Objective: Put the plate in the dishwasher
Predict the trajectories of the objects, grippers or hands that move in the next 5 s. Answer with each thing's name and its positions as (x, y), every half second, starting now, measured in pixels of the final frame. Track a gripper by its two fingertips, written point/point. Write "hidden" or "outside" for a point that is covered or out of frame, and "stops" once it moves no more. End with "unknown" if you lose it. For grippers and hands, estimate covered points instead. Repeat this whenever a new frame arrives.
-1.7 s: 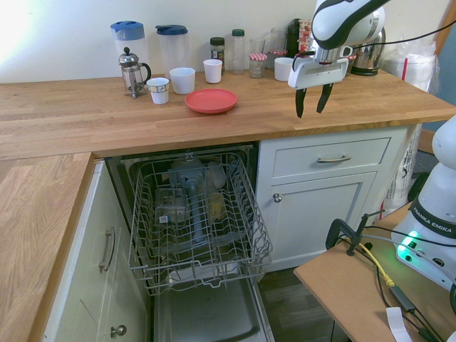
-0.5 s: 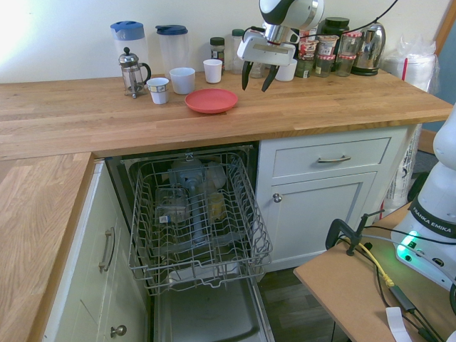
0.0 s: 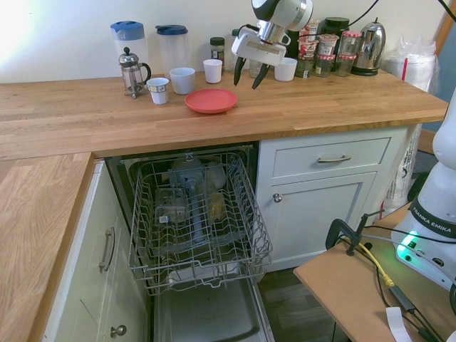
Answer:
red plate: (211, 100) (211, 100) (211, 100) (211, 100) (211, 100) (210, 101) (204, 94) (194, 77) (183, 60) (177, 63) (175, 72)
robot gripper: (235, 85)/(254, 89) (232, 87)/(249, 92) (230, 89)/(245, 95) (226, 91)/(241, 98) (224, 94)/(237, 100) (226, 98)/(234, 100) (223, 91)/(227, 91) (212, 69)/(214, 68) (200, 46)/(202, 45) (192, 41)/(194, 40) (189, 48)/(191, 47)

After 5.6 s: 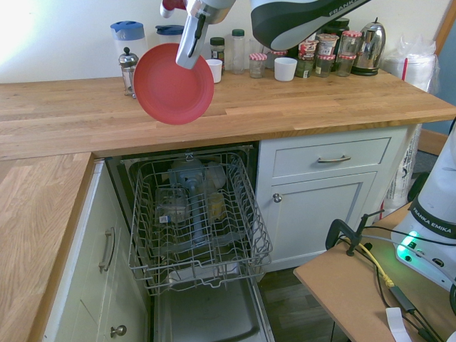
red plate: (173, 83) (173, 120) (172, 157) (172, 183) (171, 194) (168, 209) (168, 220) (167, 227) (167, 234) (169, 238) (172, 243)
robot gripper: (187, 58)/(188, 57) (185, 100)/(186, 98) (183, 142)/(184, 140) (182, 174)/(183, 171) (180, 188)/(180, 185) (176, 206)/(176, 203) (173, 219)/(173, 216) (168, 228)/(168, 224) (163, 235)/(163, 230) (158, 240)/(158, 227) (154, 246)/(154, 225)

